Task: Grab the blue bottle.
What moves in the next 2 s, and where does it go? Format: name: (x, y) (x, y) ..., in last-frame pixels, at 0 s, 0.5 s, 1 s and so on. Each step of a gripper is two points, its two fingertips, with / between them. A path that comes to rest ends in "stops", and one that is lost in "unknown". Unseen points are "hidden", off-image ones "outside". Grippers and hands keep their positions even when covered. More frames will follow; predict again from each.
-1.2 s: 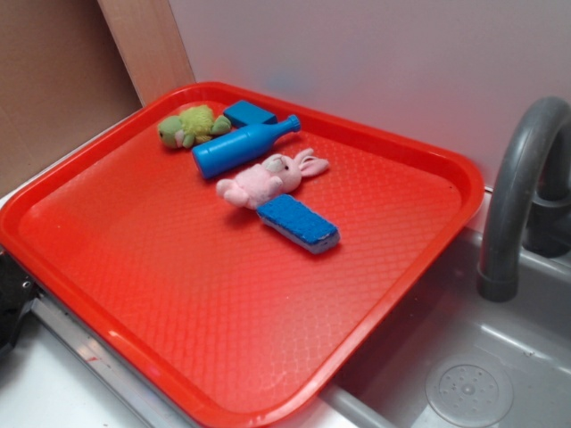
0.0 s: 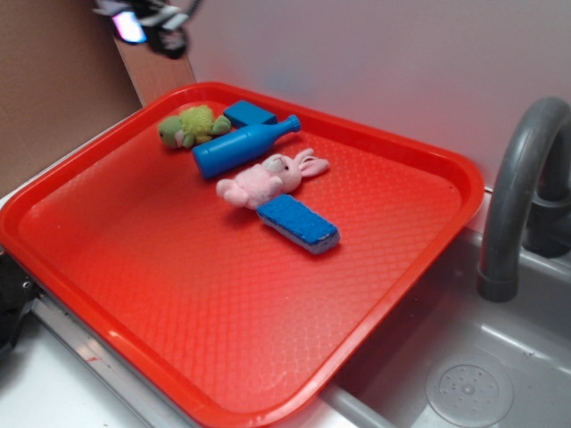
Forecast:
blue bottle: (241, 147) (241, 147) (227, 138) (209, 126) (198, 119)
robot's right gripper: (141, 52)/(172, 64) (220, 116)/(243, 138) (216, 150)/(233, 174) (216, 158)/(233, 180) (104, 81)/(131, 94)

